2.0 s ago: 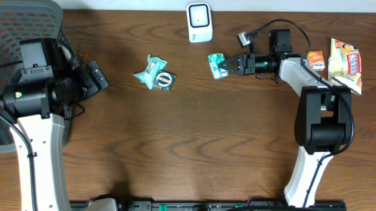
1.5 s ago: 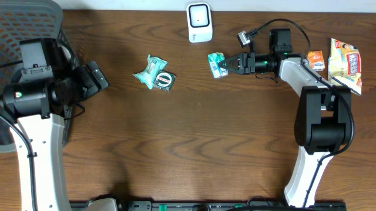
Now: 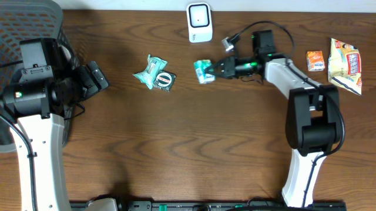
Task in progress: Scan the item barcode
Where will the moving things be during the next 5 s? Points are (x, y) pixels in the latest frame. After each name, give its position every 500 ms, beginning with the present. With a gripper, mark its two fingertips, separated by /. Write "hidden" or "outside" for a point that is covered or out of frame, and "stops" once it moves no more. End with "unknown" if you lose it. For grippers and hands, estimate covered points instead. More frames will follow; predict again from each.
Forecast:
small teal tissue pack: (204, 72) (199, 41) hidden hidden hidden hidden hidden hidden hidden (330, 61) (330, 61)
robot's right gripper: (206, 71)/(206, 71) (205, 46)/(205, 46) (207, 3)/(207, 3) (199, 9)/(199, 9) (202, 9)/(202, 9) (243, 0)/(243, 0) (308, 28)/(308, 28) (335, 41)/(337, 40) (333, 45)/(340, 44) (310, 41)/(320, 41) (236, 33)/(259, 25)

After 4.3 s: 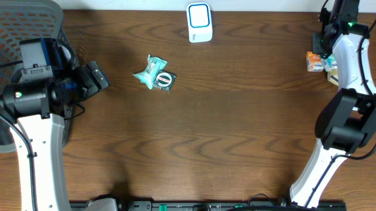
robot's right gripper: (323, 45)/(329, 44) (266, 31)/(289, 26) (197, 45)/(216, 34) (160, 69)/(177, 52) (155, 75)/(173, 58) (156, 70)/(178, 58) (158, 73)/(181, 64) (155, 75)/(179, 65) (158, 75)/(182, 66) (161, 80)/(184, 70) (173, 73)/(194, 64)

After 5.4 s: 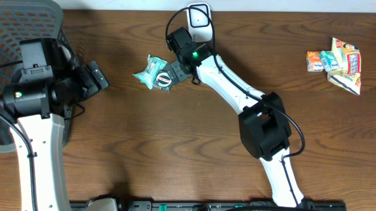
dark square box with round white label: (164, 81) (164, 81) (164, 81) (164, 81) (164, 81) (164, 81) (164, 81) (169, 83) (183, 91) (192, 95) (192, 95)
robot's right gripper: (173, 74)/(196, 61) (169, 82)/(188, 65) (166, 85)/(183, 67) (169, 85)/(185, 67) (170, 90)/(185, 71) (160, 93)/(173, 72) (160, 88)/(169, 72) (161, 89)/(167, 79) (181, 96)/(187, 86) (191, 90)/(209, 73) (176, 87)/(197, 77)

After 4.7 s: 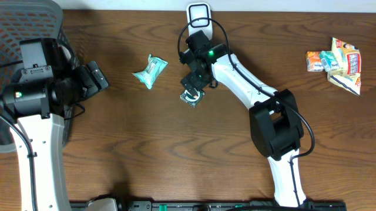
robot's right gripper: (187, 89)/(206, 74) (180, 77)/(204, 74) (182, 66)/(207, 76) (181, 82)/(203, 95) (180, 86)/(203, 98) (181, 88)/(205, 99) (178, 92)/(202, 102) (178, 89)/(200, 99) (182, 89)/(202, 99) (184, 91)/(204, 100) (185, 92)/(204, 100)

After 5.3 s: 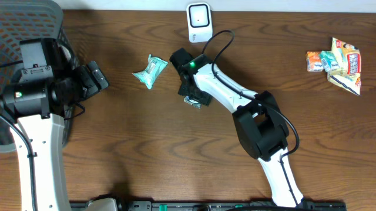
dark square box with round white label: (194, 97) (197, 98) (197, 98) (197, 98) (198, 98) (198, 99) (203, 92) (209, 79) (215, 67) (216, 65) (217, 62)
robot's right gripper: (189, 94)/(205, 101) (191, 93)/(207, 99) (187, 91)/(211, 100) (189, 92)/(208, 99) (190, 93)/(207, 99) (193, 94)/(206, 99) (194, 98)/(207, 102) (197, 71)/(205, 82) (210, 54)/(212, 68) (212, 52)/(213, 66) (211, 50)/(213, 66)

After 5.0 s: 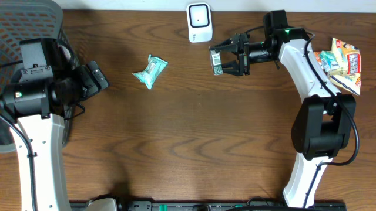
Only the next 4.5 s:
dark square box with round white label: (217, 62) (216, 57) (216, 58) (214, 61) (210, 69) (202, 84) (205, 88) (211, 90) stops
robot's right gripper: (211, 50)/(213, 66) (211, 47)/(213, 64) (212, 49)/(215, 66) (212, 49)/(214, 65) (205, 61)/(215, 71) (198, 77)/(211, 81) (200, 83)/(214, 85) (206, 83)/(231, 88) (197, 86)/(223, 91) (200, 90)/(225, 95)

